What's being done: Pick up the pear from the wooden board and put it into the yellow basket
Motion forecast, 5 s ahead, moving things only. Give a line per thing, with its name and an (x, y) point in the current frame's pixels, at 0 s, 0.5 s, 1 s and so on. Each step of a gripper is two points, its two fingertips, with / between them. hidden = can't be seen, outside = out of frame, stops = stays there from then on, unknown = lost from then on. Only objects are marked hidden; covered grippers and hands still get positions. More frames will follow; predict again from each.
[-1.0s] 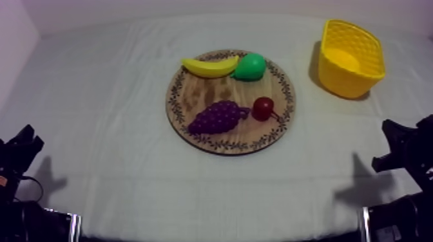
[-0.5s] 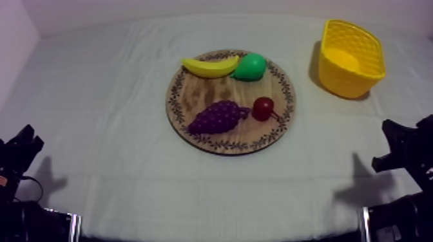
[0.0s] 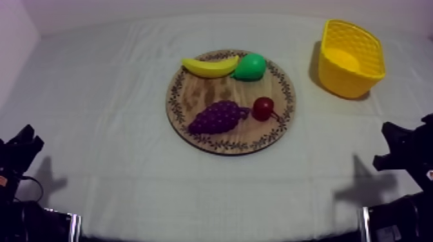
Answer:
green toy pear: (250, 68) (250, 68) (250, 68) (250, 68) (250, 68) (250, 68) (250, 68) (250, 67) (251, 65) (252, 64) (294, 48)
robot's right gripper: (386, 127)/(386, 127) (402, 91)/(402, 91) (387, 12)/(388, 12) (298, 3)/(298, 2) (258, 48)/(258, 47) (249, 71)/(271, 38) (248, 70)/(270, 37) (238, 79)/(255, 47) (241, 78)/(256, 49) (241, 78)/(253, 54) (280, 63)/(294, 38)

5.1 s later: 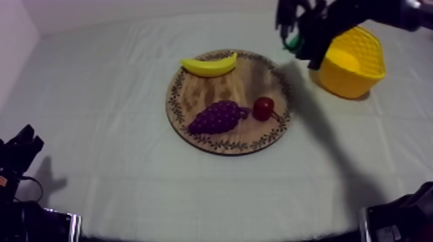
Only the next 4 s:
green toy pear: (304, 44) (359, 37) (361, 50) (350, 57) (346, 56) stops
robot's right gripper: (294, 58)/(308, 34) (347, 47)/(365, 29) (346, 61)/(363, 47) (338, 61)/(359, 48) (371, 44)/(372, 43) (393, 74)/(394, 74) (387, 125)/(388, 125) (394, 125)/(394, 125) (395, 123)/(395, 123)

